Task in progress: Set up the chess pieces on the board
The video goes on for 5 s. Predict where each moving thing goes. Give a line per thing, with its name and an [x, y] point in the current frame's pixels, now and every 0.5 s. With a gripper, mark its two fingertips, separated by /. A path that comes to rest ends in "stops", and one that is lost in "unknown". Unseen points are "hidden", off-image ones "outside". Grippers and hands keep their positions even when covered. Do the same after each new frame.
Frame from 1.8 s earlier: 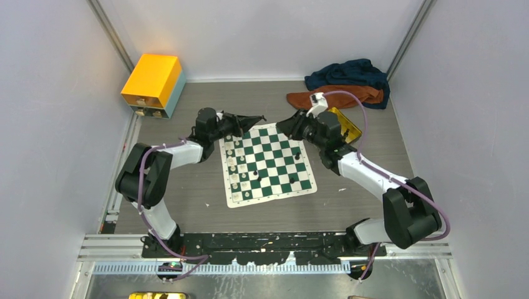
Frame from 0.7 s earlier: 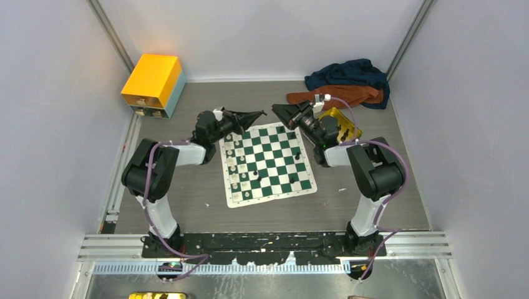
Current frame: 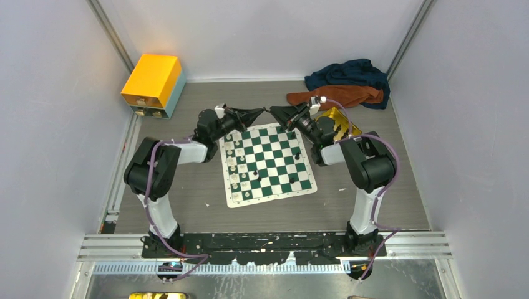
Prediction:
black chess pawn: [265, 109] hidden hidden hidden [243, 124] [240, 125] [240, 125] [241, 124] [241, 124] [241, 124] hidden
left gripper: [264, 108]/[264, 111] [265, 108]/[264, 111] [258, 109]/[255, 113] [247, 111]/[242, 117] [236, 113]/[228, 120] [238, 118]/[228, 123] [240, 121]/[230, 125] [242, 121]/[232, 125] [242, 120]/[232, 124] [240, 120]/[231, 125] [236, 117]/[227, 124]
right gripper: [270, 107]/[269, 111] [269, 107]/[269, 111] [267, 108]/[268, 112] [263, 110]/[267, 113] [260, 113]/[266, 115] [262, 119]/[269, 121] [264, 125]/[272, 126] [264, 126]/[272, 126] [261, 124]/[268, 125] [252, 121]/[260, 121] [247, 121]/[255, 121]

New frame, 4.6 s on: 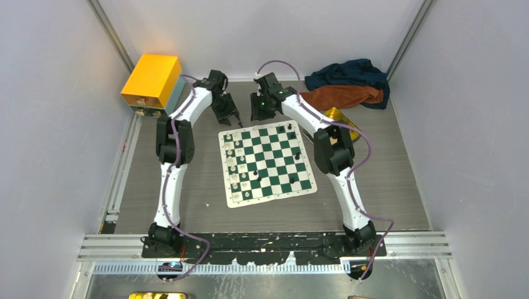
black chess pawn: [241, 124] hidden hidden hidden hidden hidden hidden hidden [253, 114] [256, 113] [259, 115]
left gripper: [240, 120]/[231, 126] [235, 117]/[226, 123] [231, 114]/[222, 121] [227, 111]/[218, 118] [226, 109]/[218, 117] [226, 107]/[219, 115] [227, 106]/[221, 114] [231, 103]/[226, 111] [240, 102]/[237, 110] [254, 108]/[253, 118] [258, 106]/[256, 115]
right gripper: [250, 120]/[258, 120] [247, 122]/[254, 121] [243, 124]/[250, 123] [239, 126]/[246, 125] [239, 126]/[246, 125] [239, 126]/[244, 125] [241, 125]/[245, 125] [247, 120]/[250, 120] [251, 113]/[254, 113] [254, 111]/[257, 112] [257, 114]/[260, 114]

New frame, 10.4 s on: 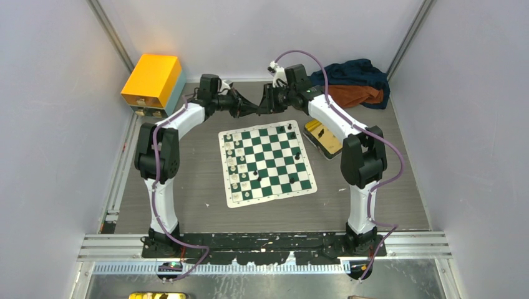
black chess pawn: [259, 113] [259, 112] [259, 106] [261, 100] [264, 96] [267, 92] stops
left gripper: [260, 107]/[260, 111] [260, 107]/[260, 110] [260, 102]/[260, 104] [261, 97]/[261, 99] [264, 92]/[263, 95] [267, 88]/[266, 90] [270, 88]/[269, 90] [270, 88]/[269, 90] [271, 87]/[270, 90] [270, 87]/[270, 90] [263, 92]/[263, 97]
right gripper: [256, 113]/[263, 113] [258, 111]/[264, 112] [261, 106]/[267, 110] [266, 100]/[269, 106] [270, 96]/[271, 101] [273, 91]/[273, 97] [271, 89]/[271, 93] stops

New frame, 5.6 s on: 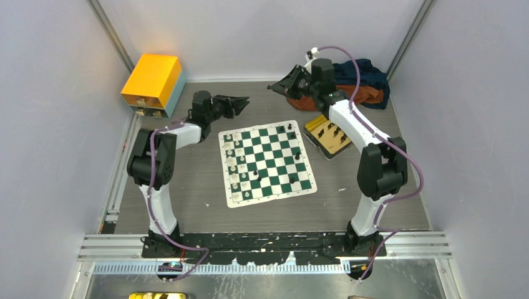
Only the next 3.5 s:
black chess pawn: [269, 88] [276, 118] [280, 136] stops
left gripper: [250, 97]/[250, 102] [244, 107]/[238, 116] [240, 114]/[228, 125] [239, 114]/[225, 125] stops
right gripper: [270, 86]/[271, 88] [275, 116]/[277, 117] [278, 135]/[281, 135] [279, 135]/[283, 135] [281, 135]/[285, 135] [281, 134]/[286, 134] stops

